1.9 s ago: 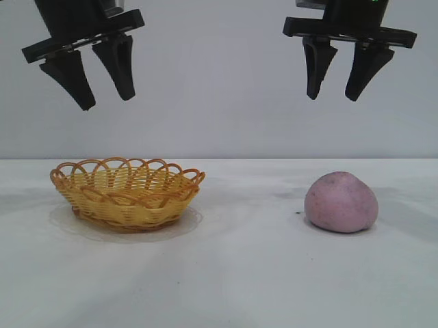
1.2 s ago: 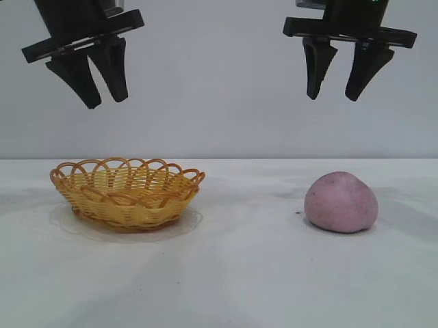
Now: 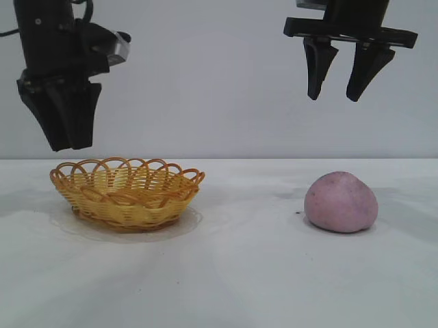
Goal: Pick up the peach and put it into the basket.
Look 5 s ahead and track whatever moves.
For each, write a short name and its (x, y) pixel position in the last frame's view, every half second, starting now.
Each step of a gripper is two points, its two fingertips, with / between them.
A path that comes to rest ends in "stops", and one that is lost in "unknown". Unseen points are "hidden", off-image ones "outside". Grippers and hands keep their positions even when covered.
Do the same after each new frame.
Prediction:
yellow wicker basket: (127, 193) (127, 193) (131, 193) (161, 176) (182, 168) (194, 181) (192, 188) (190, 193) stops
left gripper: (62, 149)/(82, 147) (75, 171)/(93, 169) (79, 179)/(89, 181) (96, 160)/(106, 161) (107, 164)/(117, 158) (114, 186)/(126, 175) (107, 191)/(133, 175) (100, 196)/(141, 172) (91, 170)/(139, 146) (31, 122)/(75, 118) outside

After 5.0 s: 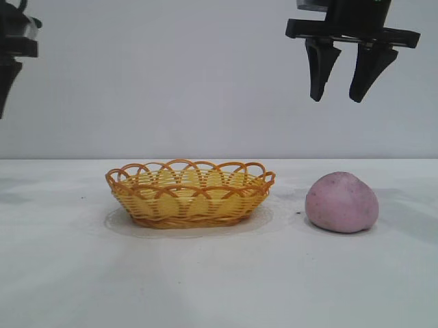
right gripper: (316, 100)/(357, 102) (320, 100)/(360, 101) (323, 102)/(363, 102) (331, 104)/(371, 103) (341, 107)/(381, 104) (348, 83)/(389, 80) (352, 78)/(396, 78) (332, 76)/(368, 77) (348, 113)/(382, 112) (332, 132)/(366, 131) (329, 153)/(363, 152)

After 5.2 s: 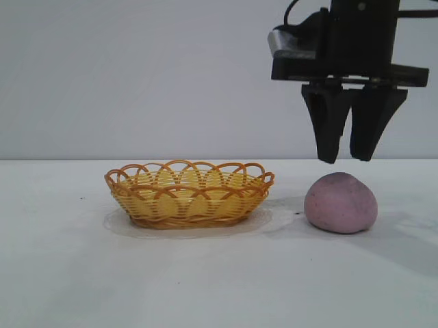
pink peach: (341, 203) (340, 204) (332, 170) (281, 113) (199, 138) (196, 176) (197, 186) stops
right gripper: (328, 162)/(362, 160) (333, 189)/(355, 182) (330, 155)/(346, 147) (278, 96)/(295, 88) (198, 121)/(214, 115) (188, 153)/(210, 150) (213, 126)/(244, 125) (316, 112)/(336, 111) (421, 109)/(430, 108) (435, 88)/(437, 87) outside

